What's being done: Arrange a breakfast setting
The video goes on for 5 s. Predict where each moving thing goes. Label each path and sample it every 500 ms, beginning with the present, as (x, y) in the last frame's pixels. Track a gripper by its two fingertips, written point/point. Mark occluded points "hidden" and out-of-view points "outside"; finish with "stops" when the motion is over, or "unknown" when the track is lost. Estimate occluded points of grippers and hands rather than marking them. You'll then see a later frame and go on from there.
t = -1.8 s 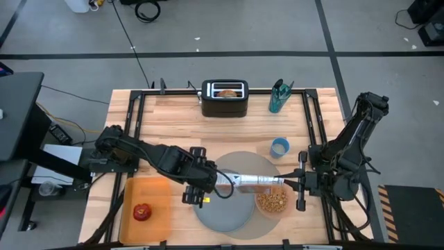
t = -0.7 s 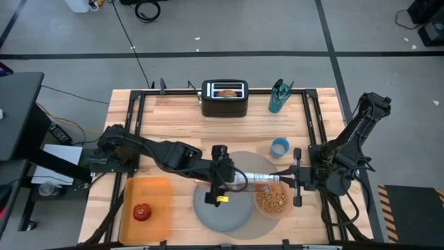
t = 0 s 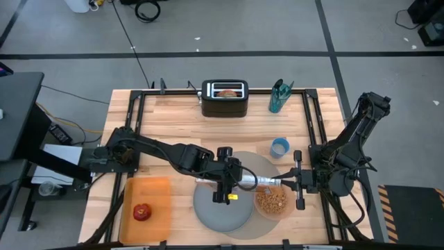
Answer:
orange cereal bag: (239, 183) (241, 182) (243, 181) (245, 180) (246, 172) (225, 144) (198, 119) (186, 109) (181, 103) (180, 85) (166, 89)
robot's left gripper: (237, 170)/(236, 184) (239, 176)/(239, 177) (237, 177)/(237, 177) (237, 177)/(237, 177) (229, 170)/(229, 170) (202, 148)/(202, 148) (181, 132)/(181, 132) (166, 120)/(166, 120) (168, 118)/(168, 118) (168, 99)/(168, 99) (158, 103)/(158, 103)
robot's right gripper: (271, 179)/(271, 179) (273, 187)/(273, 181) (288, 189)/(287, 178) (307, 182)/(307, 170) (312, 182)/(313, 170) (312, 182)/(313, 170) (309, 181)/(309, 169) (308, 183)/(308, 171) (305, 182)/(305, 170) stops

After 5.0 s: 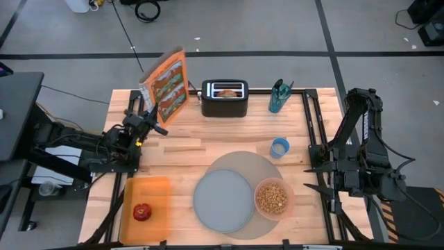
orange cereal bag: (166, 89) (164, 85) (157, 80) (149, 75) (144, 75) (140, 79) (142, 83) (141, 84) (141, 88) (141, 92) (142, 94)
robot's left gripper: (158, 103)/(158, 103) (156, 102)/(157, 102) (154, 97)/(155, 97) (146, 90)/(146, 90) (135, 87)/(135, 87) (136, 96)/(136, 96) (139, 99)/(139, 99) (139, 100)/(139, 100) (139, 104)/(143, 104) (140, 103)/(150, 105) (135, 98)/(149, 101)

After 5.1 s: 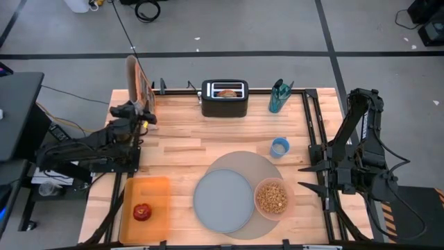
robot's left gripper: (134, 97)/(148, 100) (122, 88)/(137, 91) (125, 84)/(140, 89) (162, 108)/(166, 122) (161, 126)/(171, 132) (152, 123)/(163, 129) (149, 120)/(160, 125) (152, 126)/(161, 132) (178, 157)/(178, 168) (193, 148)/(192, 162) (199, 163)/(199, 176)
robot's right gripper: (298, 182)/(298, 171) (297, 182)/(297, 170) (294, 181)/(294, 170) (294, 181)/(294, 169) (294, 181)/(294, 169) (294, 181)/(294, 169) (294, 181)/(294, 169) (293, 182)/(293, 170) (281, 187)/(281, 175) (266, 180)/(269, 170) (262, 190)/(263, 180)

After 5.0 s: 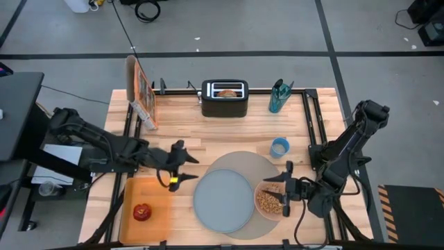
robot's left gripper: (199, 163)/(199, 176) (198, 176)/(198, 190) (199, 175)/(200, 189) (199, 173)/(199, 187) (206, 163)/(204, 176) (206, 157)/(204, 169) (202, 148)/(202, 161) (202, 147)/(202, 159) stops
robot's right gripper: (262, 190)/(263, 180) (257, 196)/(257, 186) (256, 196)/(256, 186) (240, 172)/(241, 164) (233, 131)/(235, 124) (231, 110)/(233, 103) (223, 102)/(224, 95) (226, 85)/(228, 78) (224, 92)/(225, 85) (224, 94)/(225, 88) (228, 94)/(228, 89)

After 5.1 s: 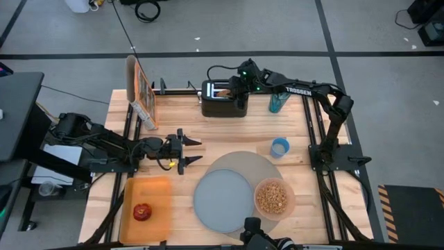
bagel half: (227, 95) (226, 96) (225, 131) (227, 177) (234, 196) (236, 199) stops
robot's left gripper: (202, 144)/(202, 156) (202, 144)/(202, 156) (202, 144)/(202, 156) (201, 146)/(201, 158) (197, 159)/(193, 172) (195, 168)/(191, 181) (189, 167)/(188, 179) (160, 175)/(163, 186) (154, 187)/(159, 198) (140, 208)/(147, 219) (137, 207)/(144, 218)
robot's right gripper: (227, 93)/(228, 90) (230, 83)/(230, 81) (229, 129)/(228, 127) (227, 170)/(226, 168) (233, 190)/(233, 188) (239, 192)/(238, 187) (235, 171)/(235, 164) (239, 158)/(239, 149) (242, 169)/(242, 160) (240, 166)/(240, 156) (238, 167)/(237, 157)

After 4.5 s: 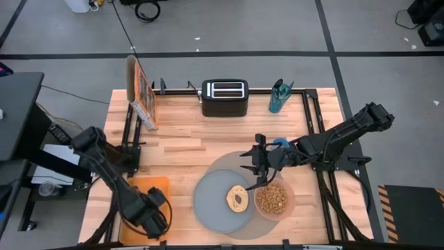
robot's left gripper: (140, 208)/(147, 219) (137, 207)/(144, 218) (137, 209)/(143, 217) (141, 212)/(141, 212) (137, 208)/(138, 208) (160, 192)/(160, 193) (191, 193)/(191, 194) (203, 199)/(203, 200) (207, 196)/(206, 199) (211, 188)/(209, 199) (212, 176)/(209, 186)
robot's right gripper: (240, 166)/(240, 156) (238, 167)/(237, 157) (238, 167)/(237, 158) (238, 169)/(238, 159) (238, 169)/(238, 159) (242, 169)/(241, 160) (252, 172)/(253, 163) (257, 174)/(258, 165) (258, 173)/(258, 164) (258, 174)/(258, 165) (263, 153)/(266, 145)

